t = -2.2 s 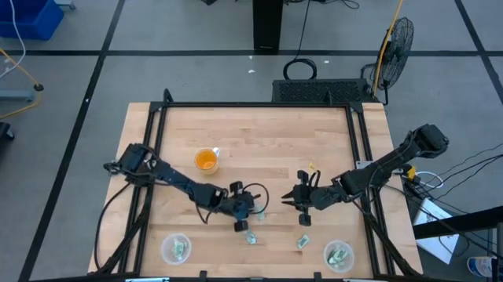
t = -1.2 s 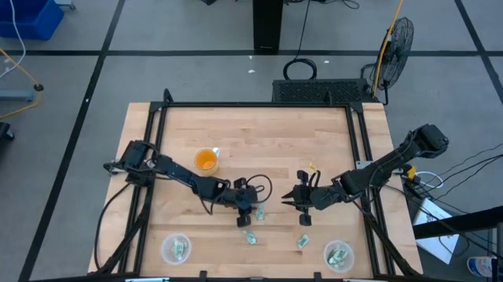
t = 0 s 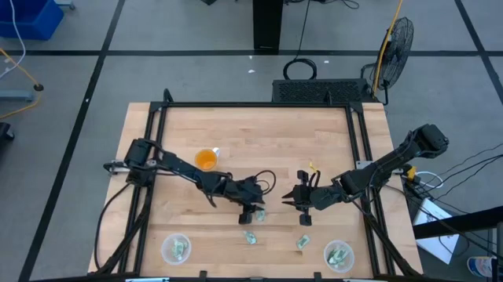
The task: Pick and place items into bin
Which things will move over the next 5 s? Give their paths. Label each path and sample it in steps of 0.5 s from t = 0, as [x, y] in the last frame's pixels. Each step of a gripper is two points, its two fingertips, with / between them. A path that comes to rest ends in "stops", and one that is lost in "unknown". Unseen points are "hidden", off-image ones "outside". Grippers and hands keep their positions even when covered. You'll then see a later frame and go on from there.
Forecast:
green wrapped candy: [260, 212] [261, 212] [253, 215] [224, 228] [186, 244] [177, 246] [179, 245] hidden hidden [179, 244] [179, 244]
robot's left gripper: [264, 204]/[263, 210] [264, 204]/[263, 208] [261, 208]/[261, 208] [221, 227]/[221, 227] [184, 246]/[184, 246] [173, 242]/[173, 242] [176, 240]/[176, 240] [176, 237]/[178, 241] [178, 240]/[179, 241] [206, 212]/[207, 215] [221, 208]/[221, 210]
robot's right gripper: [282, 202]/[282, 198] [283, 201]/[283, 198] [283, 201]/[283, 198] [286, 201]/[286, 197] [286, 201]/[286, 198] [284, 202]/[284, 198] [284, 202]/[284, 198] [284, 207]/[284, 203] [284, 212]/[283, 209] [282, 219]/[281, 215] [296, 231]/[293, 224]

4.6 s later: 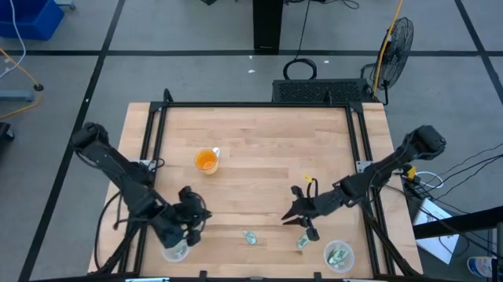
green wrapped candy: [303, 241] [303, 241] [303, 241] [303, 242] [303, 243] [308, 247] [316, 251] hidden [333, 252] hidden [333, 252]
robot's left gripper: [211, 213]/[211, 216] [221, 206]/[222, 209] [223, 202]/[223, 205] [222, 204]/[223, 206] [222, 204]/[223, 207] [222, 204]/[223, 206] [223, 204]/[223, 206] [223, 204]/[223, 206] [223, 204]/[223, 206] [224, 202]/[225, 205] [233, 210]/[234, 212]
robot's right gripper: [283, 223]/[282, 219] [300, 234]/[297, 227] [305, 243]/[302, 235] [302, 242]/[300, 234] [304, 242]/[302, 236] [303, 245]/[302, 245] [330, 257]/[330, 257] [339, 252]/[339, 252] [337, 253]/[339, 250] [335, 266]/[335, 263] [301, 222]/[299, 217]

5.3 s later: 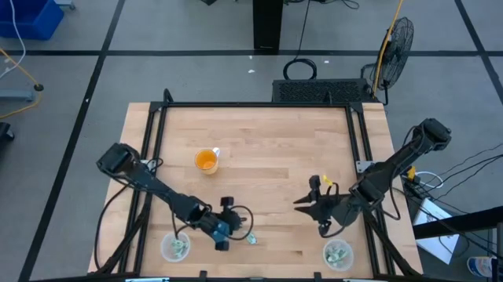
green wrapped candy: [250, 237] [250, 237] [250, 237] [250, 237] [251, 236] [237, 237] [192, 242] [173, 244] [175, 243] stops
robot's left gripper: [242, 224]/[241, 226] [245, 229]/[244, 233] [246, 226]/[243, 235] [248, 229]/[244, 239] [247, 231]/[245, 236] [240, 232]/[240, 232] [186, 234]/[186, 235] [170, 239]/[170, 239] [171, 239]/[172, 241] [177, 232]/[179, 237] [186, 190]/[186, 195]
robot's right gripper: [295, 208]/[294, 204] [293, 203]/[292, 198] [291, 197]/[290, 192] [290, 196]/[290, 191] [290, 195]/[290, 191] [290, 196]/[290, 191] [290, 196]/[290, 191] [290, 196]/[290, 191] [290, 196]/[290, 191] [288, 196]/[287, 192] [283, 192]/[283, 186]

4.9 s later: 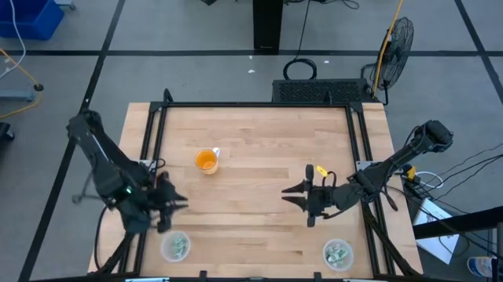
robot's left gripper: [189, 201]/[189, 207] [179, 169]/[180, 174] [184, 166]/[185, 170] [193, 179]/[193, 184] [197, 175]/[197, 180] stops
robot's right gripper: [283, 197]/[282, 192] [302, 177]/[302, 172] [321, 176]/[320, 171] [320, 166]/[321, 162] [322, 164]/[322, 160] [319, 168]/[319, 163] stops

